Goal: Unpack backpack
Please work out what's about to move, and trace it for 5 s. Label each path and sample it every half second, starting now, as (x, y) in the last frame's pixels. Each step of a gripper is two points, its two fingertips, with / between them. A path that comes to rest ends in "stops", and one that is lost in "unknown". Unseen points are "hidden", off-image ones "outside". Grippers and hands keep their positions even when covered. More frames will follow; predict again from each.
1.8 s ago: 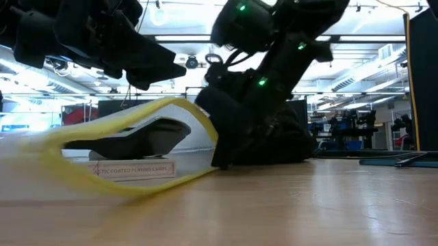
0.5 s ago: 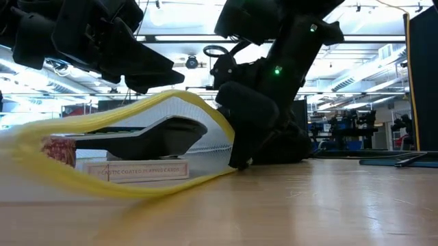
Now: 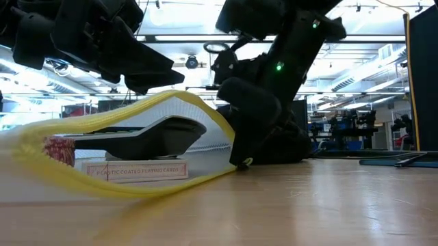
robot's right gripper: (232, 161)/(235, 160) (236, 165)/(240, 164) (255, 177)/(258, 175) (255, 153)/(258, 152) (241, 170)/(248, 167) (254, 169)/(258, 167) (260, 151)/(264, 149) (277, 179)/(282, 176) (252, 155)/(253, 151) (242, 157)/(241, 152) (241, 180)/(241, 177)

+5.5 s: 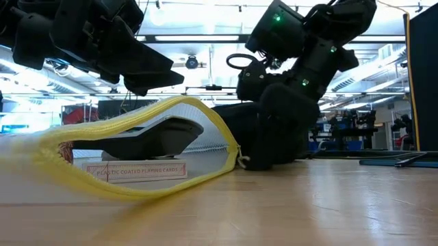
white mesh pouch with yellow zipper: (116, 154) (119, 149) (122, 143) (122, 151) (120, 155) (122, 154) stops
box of playing cards: (134, 171) (124, 172) (119, 173) (114, 173) (113, 173) (112, 173) (111, 173) (110, 173) stops
round red paisley tin: (42, 159) (31, 161) (31, 161) (30, 161) stops
black and grey calculator-like device: (141, 139) (144, 138) (146, 137) (148, 138) (147, 139) (148, 139) (149, 139) stops
robot's left gripper: (183, 79)/(176, 68) (184, 75)/(177, 64) (209, 46)/(201, 38) (257, 91)/(257, 103) (253, 101)/(253, 117) (259, 96)/(260, 103) (258, 104)/(258, 104) stops
robot's right gripper: (260, 189)/(260, 188) (282, 172)/(281, 172) (251, 117)/(251, 117) (252, 109)/(252, 109) (249, 94)/(249, 94) (246, 95)/(246, 95) (247, 93)/(247, 93) (260, 68)/(253, 80) (280, 70)/(258, 92) (305, 112)/(281, 124) (273, 120)/(253, 109)

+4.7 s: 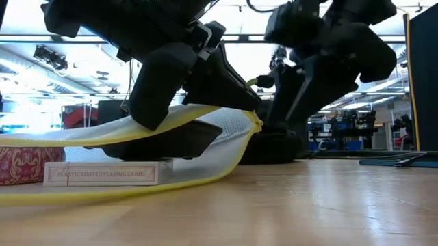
white mesh pouch with yellow zipper: (123, 153) (123, 152) (123, 154) (124, 156) (126, 156) (128, 156) (129, 157) (129, 157) (129, 160) (129, 141) (123, 145)
box of playing cards: (107, 173) (107, 173) (103, 173) (105, 173) (125, 172) (125, 172) (126, 172) (133, 172) (143, 172) stops
round red paisley tin: (27, 161) (27, 161) (27, 161) (31, 161) (47, 160) (48, 160) (51, 160) (58, 159) (68, 161) (64, 160) (63, 160)
black and grey calculator-like device: (152, 139) (152, 139) (155, 140) (161, 140) (177, 139) (178, 139) (180, 139) (185, 138) (194, 138) (190, 137) (187, 138)
robot's left gripper: (258, 104)/(258, 104) (260, 103)/(260, 103) (260, 105)/(260, 105) (260, 106)/(260, 106) (259, 107)/(259, 107) (259, 107)/(259, 107) (259, 106)/(259, 106) (238, 81)/(238, 81) (242, 64)/(242, 64) (259, 49)/(264, 44) (249, 101)/(263, 100)
robot's right gripper: (288, 123)/(269, 121) (263, 134)/(244, 118) (234, 141)/(225, 123) (245, 142)/(244, 141) (251, 147)/(250, 147) (262, 159)/(256, 150) (268, 150)/(267, 149) (273, 153)/(272, 153) (273, 155)/(273, 154) (257, 131)/(257, 130) (253, 128)/(253, 128)

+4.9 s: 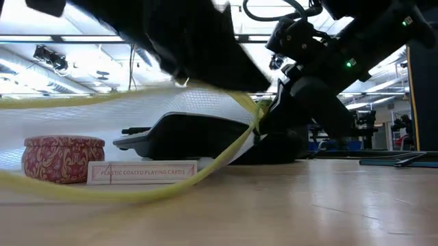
white mesh pouch with yellow zipper: (123, 143) (120, 150) (116, 149) (116, 149) (125, 148) (126, 147) (127, 148) (129, 152) (132, 157) stops
robot's left gripper: (256, 90)/(269, 88) (247, 112)/(260, 111) (247, 115)/(261, 115) (250, 117)/(251, 117) (274, 96)/(274, 96) (263, 111)/(263, 111) (260, 116)/(260, 116) (263, 113)/(263, 113) (272, 132)/(273, 132) (264, 133)/(268, 137) (292, 80)/(299, 83)
robot's right gripper: (253, 129)/(253, 129) (250, 126)/(250, 126) (245, 120)/(245, 120) (245, 121)/(245, 121) (256, 134)/(256, 134) (254, 135)/(254, 134) (261, 139)/(260, 134) (295, 142)/(286, 124) (291, 134)/(283, 121) (286, 137)/(279, 123) (284, 128)/(279, 115)

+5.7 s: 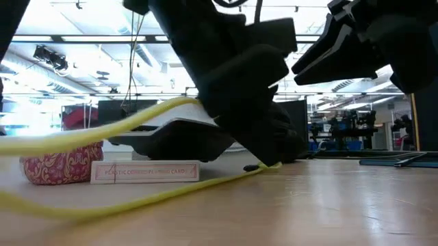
white mesh pouch with yellow zipper: (130, 161) (130, 152) (128, 155) (127, 156) (127, 156) (126, 155) stops
black and grey calculator-like device: (178, 140) (171, 140) (187, 142) stops
robot's left gripper: (262, 153)/(273, 164) (248, 154)/(258, 163) (250, 84)/(256, 86) (202, 63)/(204, 68) (206, 51)/(206, 41) (207, 53)/(207, 43) stops
robot's right gripper: (295, 78)/(292, 70) (300, 87)/(296, 80) (267, 141)/(261, 134) (250, 146)/(246, 141) (247, 157)/(243, 152) (241, 183)/(239, 177) (240, 172)/(239, 171) (242, 157)/(242, 157) (242, 158)/(241, 154) (263, 170)/(263, 166) (270, 139)/(271, 135)

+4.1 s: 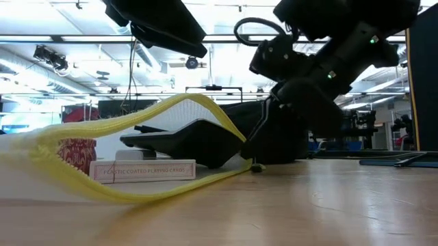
robot's left gripper: (206, 54)/(207, 44) (206, 54)/(207, 44) (205, 55)/(206, 44) (208, 69)/(209, 62) (210, 72)/(212, 65) (210, 72)/(211, 65) (211, 70)/(212, 63) (247, 53)/(252, 49) (249, 76)/(256, 77) stops
robot's right gripper: (241, 154)/(240, 150) (268, 171)/(267, 167) (270, 135)/(272, 131) (281, 153)/(284, 146) (272, 174)/(275, 168) (277, 177)/(277, 177) (278, 145)/(278, 145) (273, 126)/(273, 126) (277, 157)/(277, 157) (273, 174)/(273, 172) (264, 155)/(265, 153)

